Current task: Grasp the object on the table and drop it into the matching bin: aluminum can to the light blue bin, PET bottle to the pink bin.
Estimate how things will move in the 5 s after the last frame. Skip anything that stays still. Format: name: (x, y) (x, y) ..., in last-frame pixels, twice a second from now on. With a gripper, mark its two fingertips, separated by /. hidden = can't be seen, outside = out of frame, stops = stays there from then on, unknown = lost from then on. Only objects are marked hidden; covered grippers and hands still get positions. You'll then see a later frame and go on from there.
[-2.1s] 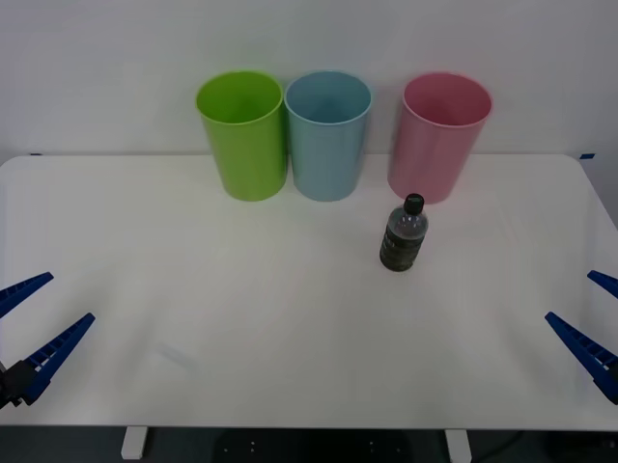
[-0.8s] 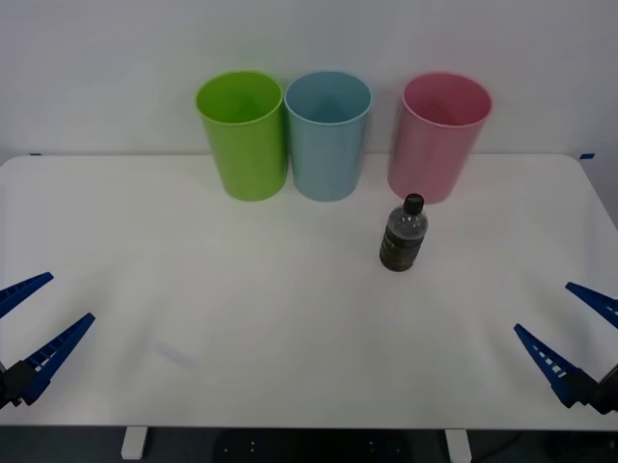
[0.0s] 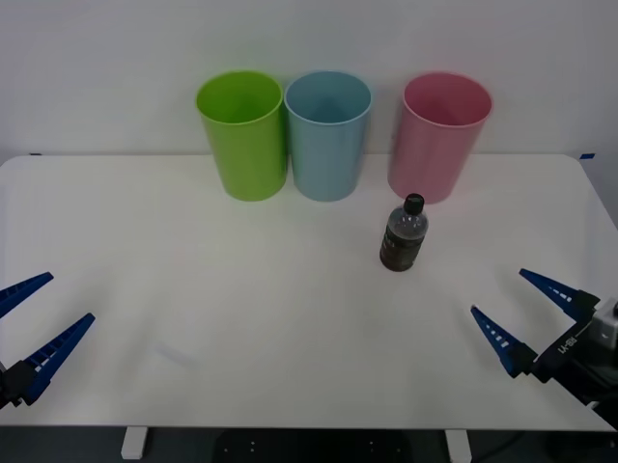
PET bottle with black cap: (404, 235) (404, 235) (404, 235) (404, 235) (404, 235) (404, 235) (403, 236) (403, 231) (409, 213) (418, 184) (437, 143)
robot's right gripper: (477, 308)/(522, 274) (450, 293)/(495, 262) (425, 280)/(470, 253) (400, 267)/(446, 242) (381, 257)/(427, 234) (366, 245)/(410, 223) (369, 241)/(409, 222) (384, 232)/(396, 227) (389, 217)/(401, 212) (395, 184)/(407, 180) (407, 141)/(419, 138)

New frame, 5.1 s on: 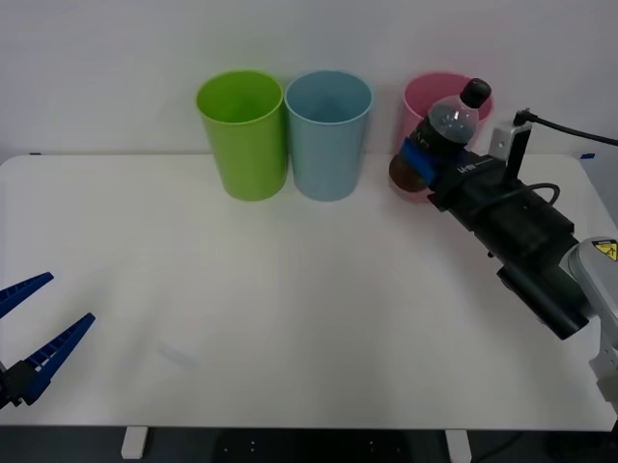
PET bottle with black cap: (439, 137) (466, 82) (484, 42) (486, 31) (477, 35) (472, 33) (446, 107) hidden hidden hidden hidden
robot's right gripper: (409, 137)/(421, 133) (430, 85)/(442, 82) (453, 43)/(466, 41) (458, 33)/(471, 30) (453, 37)/(466, 35) (449, 37)/(466, 34) (428, 35)/(480, 26) (424, 36)/(476, 27) (426, 63)/(478, 49) (435, 113)/(484, 91) (455, 184)/(506, 150)

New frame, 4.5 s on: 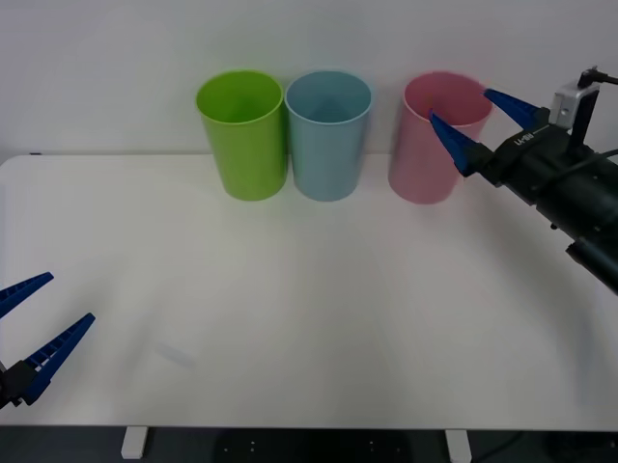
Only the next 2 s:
robot's right gripper: (436, 116)/(485, 94) (456, 189)/(507, 155) (470, 251)/(520, 209) (493, 299)/(536, 246) (513, 331)/(553, 276)

